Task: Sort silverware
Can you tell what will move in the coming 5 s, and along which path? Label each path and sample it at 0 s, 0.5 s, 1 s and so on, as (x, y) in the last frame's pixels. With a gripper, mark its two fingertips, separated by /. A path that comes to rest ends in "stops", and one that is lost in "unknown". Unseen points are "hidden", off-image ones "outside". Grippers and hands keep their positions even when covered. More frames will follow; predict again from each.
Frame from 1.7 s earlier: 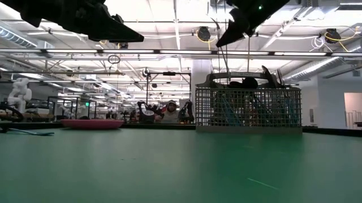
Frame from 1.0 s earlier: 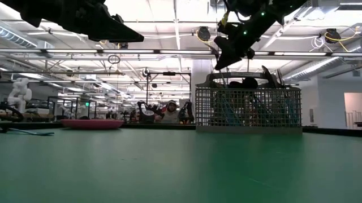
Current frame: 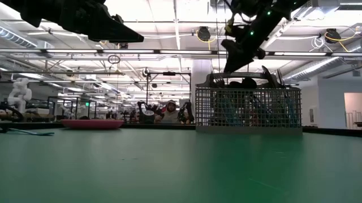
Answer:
fork with teal handle: (25, 132) (25, 132) (25, 132) (25, 132) (25, 132) (31, 128) (60, 111) (104, 79) (156, 35) (154, 23) (157, 17)
robot's left gripper: (143, 39)/(138, 37) (136, 55)/(131, 53) (96, 70)/(89, 66) (40, 109)/(26, 110) (27, 127)/(8, 129) (13, 133)/outside (24, 129)/(23, 129) (107, 81)/(106, 80) (162, 18)/(161, 17) (164, 30)/(164, 28) (167, 19)/(167, 17)
robot's right gripper: (224, 73)/(228, 73) (216, 48)/(219, 51) (209, 27)/(210, 32) (201, 48)/(201, 51) (203, 52)/(202, 55) (204, 51)/(203, 55) (205, 47)/(204, 51) (204, 45)/(202, 48) (204, 17)/(196, 16) (187, 9)/outside (164, 31)/(159, 15)

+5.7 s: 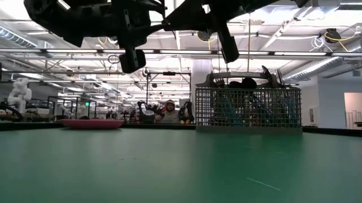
fork with teal handle: (164, 14) (190, 27) (217, 39) (224, 58) (229, 70) (231, 86) (231, 94) (231, 101) stops
robot's left gripper: (167, 24)/(166, 10) (167, 35)/(162, 12) (155, 1)/outside (147, 34)/(149, 29) (147, 34)/(149, 28) (147, 33)/(149, 28) (147, 33)/(149, 28) (144, 22)/(145, 14) (115, 10)/outside (109, 27)/(103, 14) (93, 21)/(83, 7)
robot's right gripper: (164, 25)/(164, 24) (194, 19)/(194, 19) (214, 43)/(214, 43) (222, 63)/(222, 63) (226, 69)/(226, 69) (226, 69)/(227, 70) (224, 62)/(228, 63) (227, 30)/(228, 36) (247, 17)/(244, 26) (253, 43)/(250, 51) (271, 50)/(267, 57)

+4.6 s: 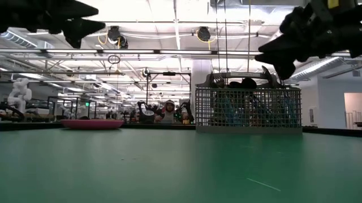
robot's left gripper: (106, 26)/(99, 13) (91, 22)/(82, 8) (91, 36)/(85, 25) (91, 55)/(88, 46) (93, 48)/(87, 36) stops
robot's right gripper: (256, 48)/(254, 55) (273, 52)/(269, 59) (278, 68)/(276, 74) (278, 71)/(275, 76) stops

